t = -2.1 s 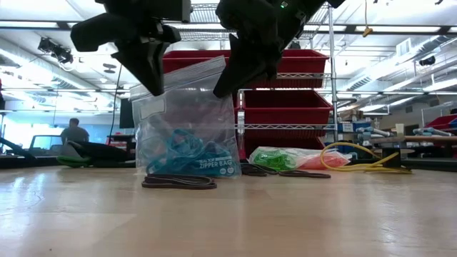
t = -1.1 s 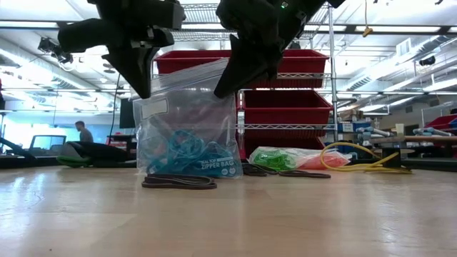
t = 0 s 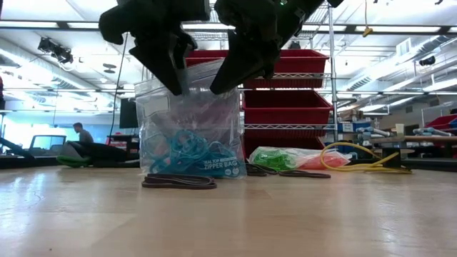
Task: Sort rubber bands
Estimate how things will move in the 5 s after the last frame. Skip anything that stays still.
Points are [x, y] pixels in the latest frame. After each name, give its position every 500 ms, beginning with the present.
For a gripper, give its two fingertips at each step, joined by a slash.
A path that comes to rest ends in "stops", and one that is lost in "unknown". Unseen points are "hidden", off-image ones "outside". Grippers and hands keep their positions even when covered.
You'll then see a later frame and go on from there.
robot's left gripper: [188, 93]/[180, 94] [183, 98]/[182, 98] [170, 102]/[164, 104] [156, 104]/[148, 107] [154, 105]/[154, 105] [157, 105]/[157, 105] [170, 101]/[168, 102] [167, 95]/[163, 96] [203, 76]/[199, 77] [195, 79]/[190, 78] [200, 78]/[196, 78]
robot's right gripper: [213, 92]/[213, 92] [213, 92]/[213, 92] [215, 94]/[215, 94] [215, 94]/[215, 94] [203, 82]/[207, 86] [202, 83]/[203, 83] [204, 84]/[204, 84] [210, 91]/[210, 91] [210, 91]/[210, 91] [207, 89]/[207, 89] [201, 83]/[201, 83]

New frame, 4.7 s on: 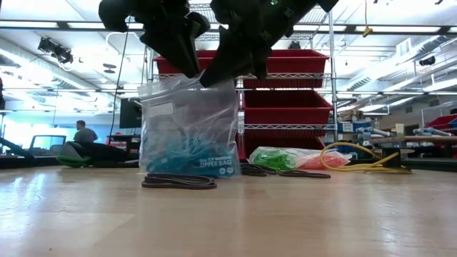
zipper bag of blue rubber bands: [189, 128] [186, 126] [194, 123] [189, 123] [184, 123] [169, 125] [149, 125] [151, 122] [157, 119] [170, 116] [180, 112]
robot's left gripper: [200, 78]/[195, 78] [201, 77]/[197, 78] [196, 90]/[192, 92] [180, 98]/[175, 99] [170, 101]/[169, 101] [160, 103]/[160, 103] [132, 104]/[132, 104] [136, 96]/[136, 96] [147, 92]/[147, 92] [157, 87]/[157, 87] [161, 85]/[161, 85]
robot's right gripper: [202, 84]/[202, 84] [198, 79]/[198, 79] [194, 72]/[194, 72] [195, 72]/[195, 72] [197, 75]/[197, 75] [200, 79]/[200, 79] [209, 89]/[209, 89] [192, 69]/[195, 72] [182, 56]/[191, 67] [182, 54]/[187, 62] [184, 59]/[188, 65]

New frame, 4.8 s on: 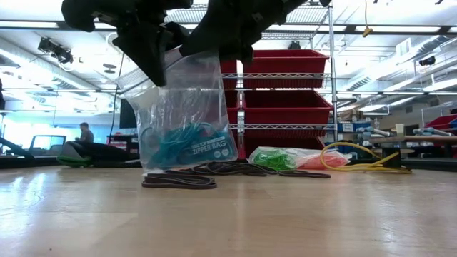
zipper bag of blue rubber bands: [179, 114] [183, 109] [183, 114] [185, 116] [186, 116] [188, 115] [201, 114] [227, 111] [277, 120] [342, 137] [344, 150]
robot's left gripper: [162, 85]/[162, 85] [162, 83]/[162, 83] [163, 86]/[156, 86] [147, 89]/[147, 89] [148, 92]/[135, 92] [134, 93]/[133, 93] [143, 76]/[138, 75] [119, 65]/[109, 60] [116, 118]/[105, 115] [153, 100]/[146, 88] [157, 92]/[150, 77]
robot's right gripper: [182, 54]/[187, 62] [187, 63]/[187, 63] [193, 71]/[193, 71] [194, 72]/[194, 72] [194, 72]/[194, 72] [194, 72]/[194, 72] [193, 72]/[193, 72] [216, 74]/[216, 74] [291, 82]/[291, 82] [331, 119]/[331, 119] [321, 145]/[330, 142]

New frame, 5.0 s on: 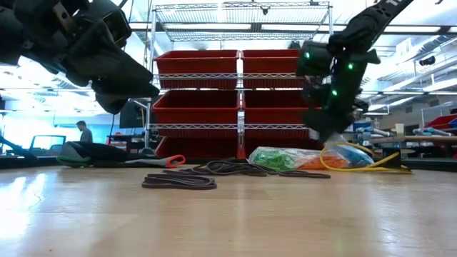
zipper bag of blue rubber bands: [344, 150] [338, 148] [344, 153] [344, 153] [346, 153] [342, 155] [341, 159] stops
zipper bag of green rubber bands: [280, 158] [280, 158] [280, 158] [278, 158] [275, 158] [269, 115] [276, 129] [281, 150] [279, 153] stops
zipper bag of orange rubber bands: [319, 160] [319, 160] [321, 161] [321, 161] [315, 159] [302, 124] [308, 130] [314, 146] [314, 150] stops
robot's left gripper: [157, 92]/[150, 77] [158, 90]/[151, 75] [159, 91]/[153, 76] [159, 90]/[153, 77] [160, 89]/[154, 75] [166, 76]/[160, 60] [184, 65]/[185, 52] [187, 71]/[189, 59] [188, 73]/[191, 61] [188, 76]/[191, 64] [186, 91]/[190, 79]
robot's right gripper: [321, 145]/[330, 142] [286, 126]/[295, 130] [297, 155]/[306, 156] [297, 160]/[305, 160] [293, 159]/[293, 159] [280, 97]/[280, 97] [284, 119]/[284, 119] [291, 150]/[291, 150] [288, 154]/[289, 154] [279, 149]/[283, 146] [266, 123]/[271, 123]

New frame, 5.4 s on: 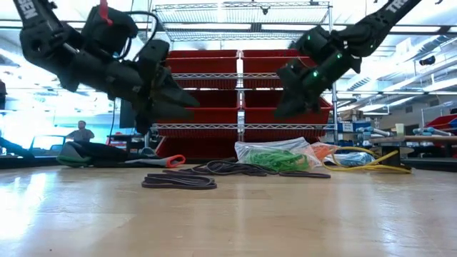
robot's left gripper: [194, 115]/[198, 104] [205, 129]/[209, 118] [208, 127]/[212, 115] [208, 127]/[211, 115] [208, 127]/[212, 115] [208, 127]/[212, 115] [214, 111]/[218, 99] [225, 142]/[231, 131] [227, 150]/[239, 132] [241, 158]/[254, 143] [234, 151]/[243, 140]
robot's right gripper: [273, 119]/[276, 121] [283, 137]/[287, 140] [283, 145]/[287, 148] [281, 143]/[284, 145] [286, 148]/[289, 149] [288, 149]/[289, 149] [277, 129]/[277, 129] [275, 99]/[275, 99] [275, 98]/[275, 98] stops

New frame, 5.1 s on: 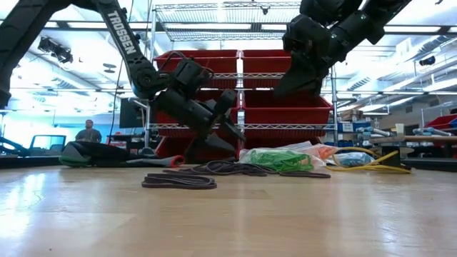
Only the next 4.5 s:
zipper bag of green rubber bands: [281, 157] [283, 156] [284, 156] [285, 144] [285, 128] [278, 140] [282, 128] [286, 120] stops
zipper bag of orange rubber bands: [313, 153] [314, 153] [314, 153] [309, 155] [303, 158] [308, 157] stops
robot's left gripper: [236, 151]/[245, 140] [240, 159]/[250, 149] [246, 156]/[254, 147] [271, 140]/[271, 140] [263, 95]/[264, 95] [241, 128]/[241, 128] [259, 89]/[259, 89] [261, 81]/[261, 81] stops
robot's right gripper: [274, 94]/[274, 94] [273, 93]/[273, 93] [273, 93]/[273, 93] [273, 91]/[273, 91] [273, 78]/[273, 78] [283, 72]/[283, 76] [290, 50]/[286, 62] [302, 50]/[295, 62] [289, 70]/[283, 82] [281, 33]/[274, 49]

